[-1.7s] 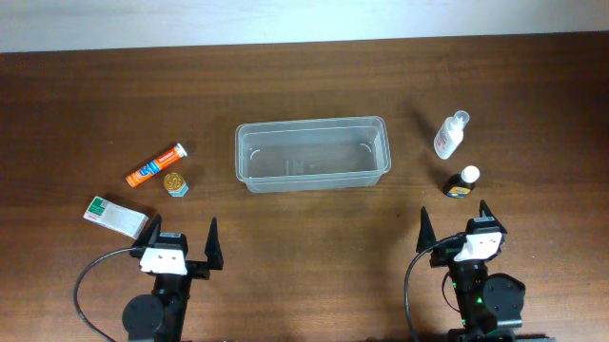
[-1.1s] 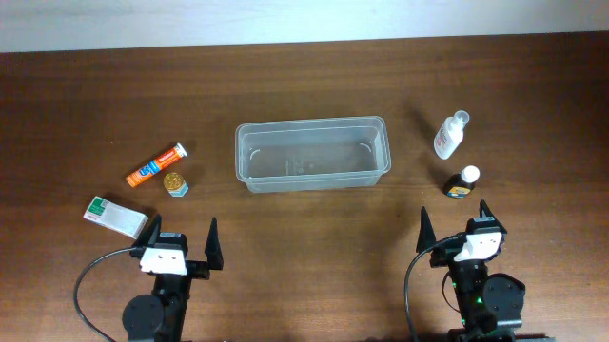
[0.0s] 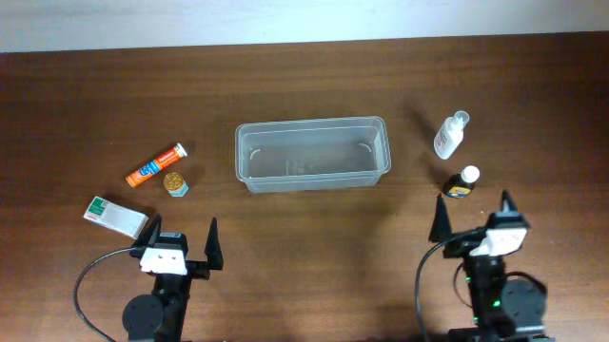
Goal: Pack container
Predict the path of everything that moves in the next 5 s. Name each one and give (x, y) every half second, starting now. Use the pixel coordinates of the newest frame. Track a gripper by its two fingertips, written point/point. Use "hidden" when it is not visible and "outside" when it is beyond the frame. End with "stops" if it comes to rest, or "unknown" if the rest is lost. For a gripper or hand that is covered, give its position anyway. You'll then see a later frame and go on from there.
white spray bottle: (450, 135) (450, 135) (450, 135) (451, 135) (453, 135) (454, 128) (455, 110) (436, 110) (405, 123) (374, 136) (368, 139)
robot's right gripper: (443, 193)/(498, 191) (450, 102)/(509, 99) (442, 108)/(490, 110) (433, 132)/(468, 135) (442, 130)/(466, 133) (452, 128)/(461, 129) (455, 112)/(464, 114) (403, 98)/(413, 98) (358, 114)/(367, 112) (361, 132)/(370, 131) (363, 136)/(372, 136)

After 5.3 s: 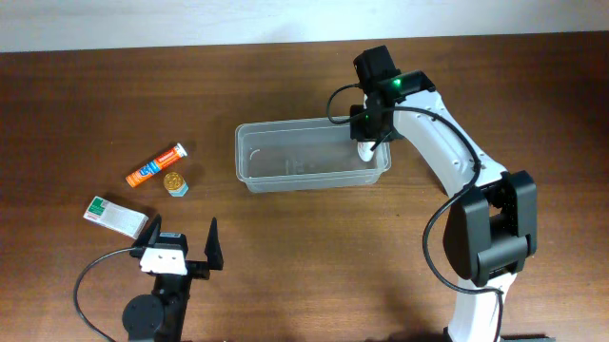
dark bottle with white cap: hidden hidden (461, 183) (461, 183) (461, 183) (461, 183) (459, 180) (461, 173) (462, 168) (462, 176) (462, 181)
robot's right gripper: (363, 133)/(372, 133) (355, 135)/(378, 135) (357, 112)/(386, 111) (448, 116)/(482, 125) (460, 154)/(490, 166) (444, 179)/(472, 191) (445, 177)/(464, 185) (450, 168)/(466, 174) (451, 164)/(467, 168) (450, 173)/(467, 180) (452, 176)/(467, 183)

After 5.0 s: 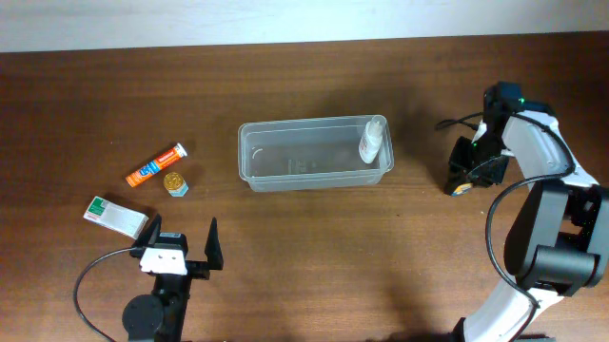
dark bottle with white cap: (462, 181) (470, 161) (432, 166) (430, 166) (430, 166) (430, 166) (429, 168) (428, 170) stops
robot's right gripper: (452, 176)/(467, 183) (459, 156)/(475, 162) (419, 142)/(435, 145) (440, 130)/(460, 137) (443, 131)/(464, 141) (438, 147)/(459, 157) (435, 150)/(455, 160) (432, 153)/(451, 163) (437, 161)/(455, 172) (448, 154)/(468, 167) (448, 159)/(466, 174)

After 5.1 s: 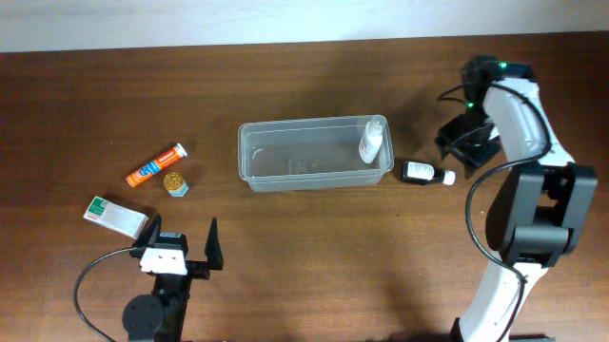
dark bottle with white cap: (426, 174) (426, 175) (426, 176) (426, 178) (426, 180) (427, 182) (432, 172) (426, 145) (406, 130) (381, 131) (365, 142)
robot's right gripper: (443, 158)/(461, 175) (429, 161)/(442, 181) (427, 163)/(441, 182) (433, 161)/(449, 172) (432, 166)/(444, 174) (434, 165)/(439, 168) (437, 152)/(442, 154) (455, 97)/(461, 99) (412, 84)/(418, 84) (356, 90)/(362, 87) (345, 113)/(349, 110)

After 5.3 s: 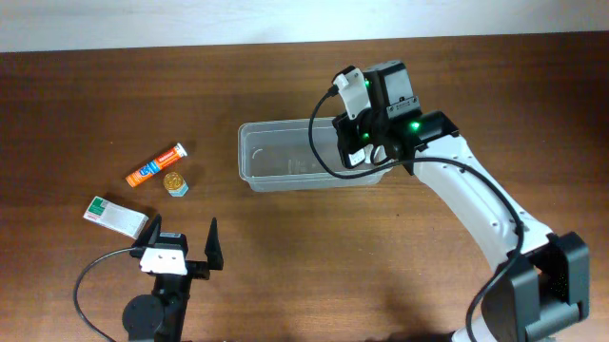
robot's right gripper: (336, 122)/(341, 119) (344, 122)/(350, 120) (349, 125)/(354, 124) (352, 125)/(357, 124) (353, 125)/(362, 124) (352, 123)/(361, 122) (349, 120)/(362, 118) (349, 120)/(362, 117) (322, 134)/(337, 127) (318, 143)/(334, 135) (322, 150)/(338, 142)

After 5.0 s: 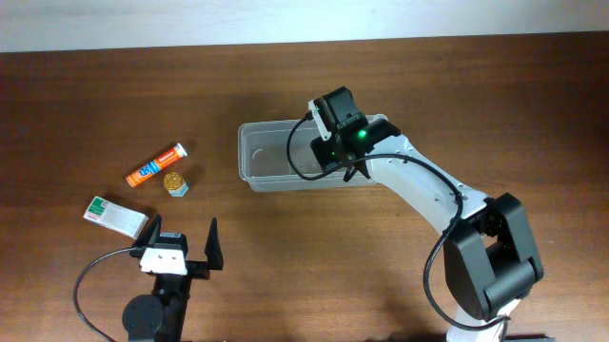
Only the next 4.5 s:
robot's left gripper: (161, 216)/(212, 220) (161, 216)/(212, 220) (161, 216)/(213, 220) (161, 216)/(212, 220) (161, 216)/(212, 220) (161, 216)/(212, 220) (161, 216)/(212, 219) (166, 210)/(218, 218) (161, 204)/(217, 217) (147, 195)/(207, 206)
robot's right gripper: (322, 150)/(338, 142) (330, 152)/(346, 143) (335, 152)/(352, 144) (334, 150)/(350, 140) (352, 102)/(381, 92) (437, 102)/(485, 109) (449, 100)/(500, 113) (442, 106)/(491, 119) stops

